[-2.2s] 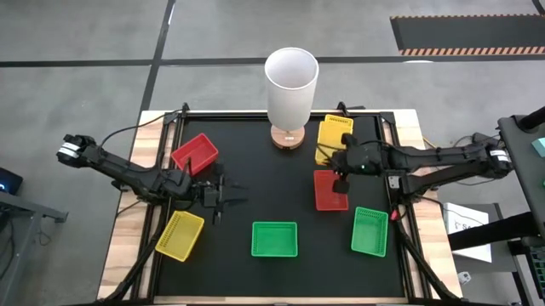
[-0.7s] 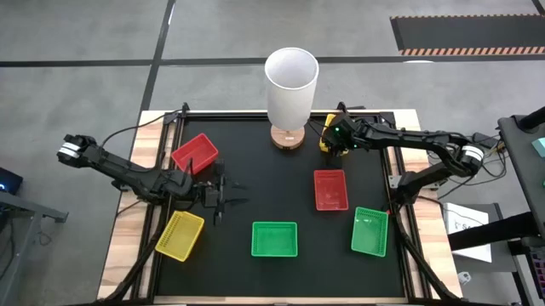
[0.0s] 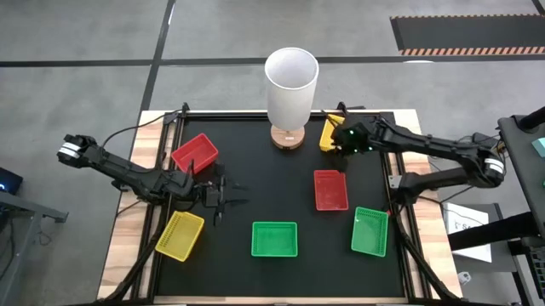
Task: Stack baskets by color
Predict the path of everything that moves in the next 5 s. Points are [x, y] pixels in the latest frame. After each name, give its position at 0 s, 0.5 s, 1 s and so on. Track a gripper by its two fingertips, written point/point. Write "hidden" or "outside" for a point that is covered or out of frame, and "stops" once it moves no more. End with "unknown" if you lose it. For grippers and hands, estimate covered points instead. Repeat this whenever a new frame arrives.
red plastic basket: [330, 190] [330, 190] [330, 190] [330, 190] [330, 190] [330, 190] [330, 190] [315, 186] [298, 181] [290, 178] [288, 177]
left gripper: [250, 189]/[250, 201] [250, 189]/[250, 201] [250, 190]/[249, 203] [252, 193]/[250, 205] [256, 195]/[253, 207] [256, 195]/[254, 207] [256, 194]/[254, 207] [264, 195]/[261, 209] [279, 192]/[276, 205] [292, 187]/[290, 199] [286, 190]/[285, 196]
right gripper: [330, 143]/[330, 153] [315, 183]/[316, 193] [316, 196]/[319, 206] [316, 204]/[321, 214] [317, 203]/[321, 214] [319, 204]/[322, 213] [322, 207]/[324, 212] [309, 204]/[310, 207] [295, 199]/[296, 202] [287, 195]/[288, 198] [284, 194]/[284, 198]

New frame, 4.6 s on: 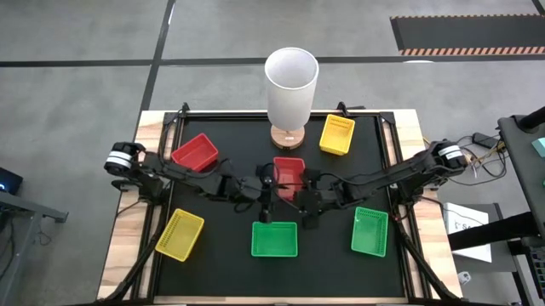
red plastic basket: [290, 178] [288, 177] [288, 175] [277, 175] [250, 174] [244, 179] [240, 181] [239, 181] [235, 182] [234, 181] [228, 171]
left gripper: [291, 187]/[290, 199] [285, 191]/[284, 195] [282, 191]/[281, 194] [270, 189]/[269, 192] [242, 187]/[241, 190] [236, 191]/[235, 194] [232, 193]/[231, 196] [232, 193]/[231, 196] [230, 191]/[230, 195] [231, 189]/[231, 193] [226, 180]/[226, 184]
right gripper: [287, 196]/[288, 199] [283, 194]/[284, 198] [281, 192]/[282, 201] [297, 190]/[298, 204] [313, 196]/[316, 211] [314, 200]/[316, 213] [317, 200]/[319, 213] [322, 192]/[324, 206] [324, 190]/[325, 202] stops

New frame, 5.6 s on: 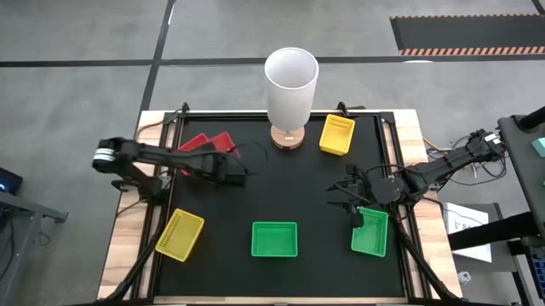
red plastic basket: [220, 155] [198, 153] [198, 153] [205, 151] stops
red plastic basket: [194, 155] [194, 155] [198, 155] [204, 155] stops
left gripper: [218, 167]/[218, 171] [200, 161]/[201, 164] [201, 160]/[203, 163] [207, 159]/[209, 162] [209, 158]/[211, 162] [209, 159]/[211, 162] [209, 157]/[215, 167] [220, 156]/[224, 167] [249, 179]/[247, 191] [256, 183]/[254, 193] [257, 183]/[255, 191]
right gripper: [326, 190]/[326, 202] [326, 190]/[326, 202] [326, 190]/[326, 202] [325, 191]/[325, 204] [324, 193]/[324, 205] [324, 193]/[324, 205] [324, 193]/[324, 205] [322, 195]/[323, 206] [308, 212]/[312, 221] [304, 234]/[309, 241] [328, 235]/[333, 242]

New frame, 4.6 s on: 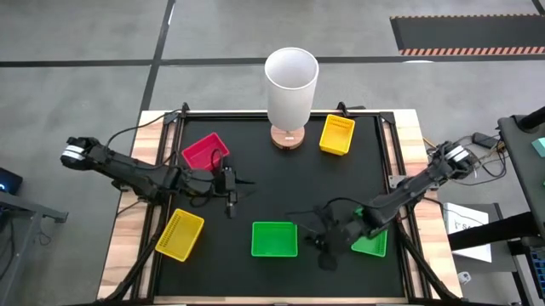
green plastic basket: [370, 231] [370, 231] [370, 231] [369, 230] [363, 224] [337, 224] [315, 229] [293, 234] [275, 237] stops
left gripper: [256, 183]/[255, 192] [257, 183]/[255, 191] [258, 180]/[256, 190] [257, 182]/[255, 191] [253, 188]/[252, 197] [248, 187]/[247, 196] [247, 187]/[245, 197] [245, 186]/[243, 197] [244, 187]/[241, 197] [244, 189]/[242, 199] [244, 192]/[243, 201]
right gripper: [304, 239]/[308, 245] [334, 235]/[339, 241] [349, 230]/[356, 235] [352, 230]/[356, 233] [348, 228]/[350, 231] [325, 232]/[327, 234] [305, 239]/[307, 241] [285, 245]/[287, 248] [269, 251]/[271, 255] [271, 251]/[273, 257] [272, 251]/[275, 259]

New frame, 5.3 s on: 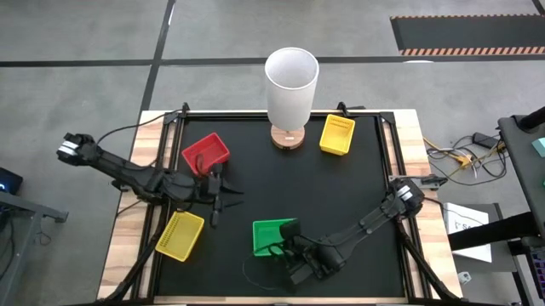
yellow plastic basket: [180, 235] [179, 235] [179, 235] [178, 235] [198, 226] [220, 227] [243, 245] [266, 263] [271, 258] [275, 243] [295, 211]
left gripper: [244, 193]/[244, 201] [226, 208]/[224, 214] [207, 222]/[205, 227] [188, 237]/[186, 240] [199, 231]/[197, 234] [213, 233]/[211, 237] [232, 249]/[229, 252] [250, 264]/[248, 268] [256, 259]/[253, 263] [262, 240]/[256, 249] [262, 223]/[255, 235]
right gripper: [272, 251]/[276, 260] [281, 246]/[284, 255] [290, 241]/[293, 250] [298, 236]/[301, 245] [298, 233]/[300, 242] [294, 234]/[299, 242] [288, 240]/[298, 246] [281, 246]/[297, 249] [285, 258]/[296, 255] [290, 251]/[295, 249] [303, 224]/[305, 224]

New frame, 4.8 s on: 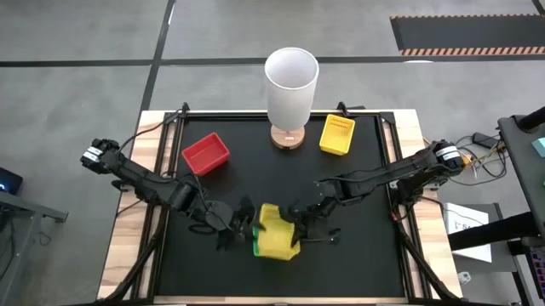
yellow plastic basket: [278, 232] [321, 178] [332, 154] [336, 137] stops
left gripper: [265, 227]/[257, 240] [258, 217]/[252, 229] [253, 213]/[248, 225] [249, 210]/[244, 223] [247, 209]/[242, 222] [246, 209]/[242, 222] [244, 207]/[240, 220] [231, 196]/[228, 208] [220, 188]/[218, 198] [217, 186]/[215, 194] [213, 185]/[212, 190]
right gripper: [292, 245]/[295, 244] [319, 193]/[322, 195] [328, 168]/[331, 171] [333, 150]/[335, 153] [334, 144]/[339, 148] [334, 145]/[341, 152] [330, 151]/[339, 159] [314, 175]/[319, 180] [304, 192]/[306, 195] [320, 185]/[322, 188] [337, 178]/[337, 181]

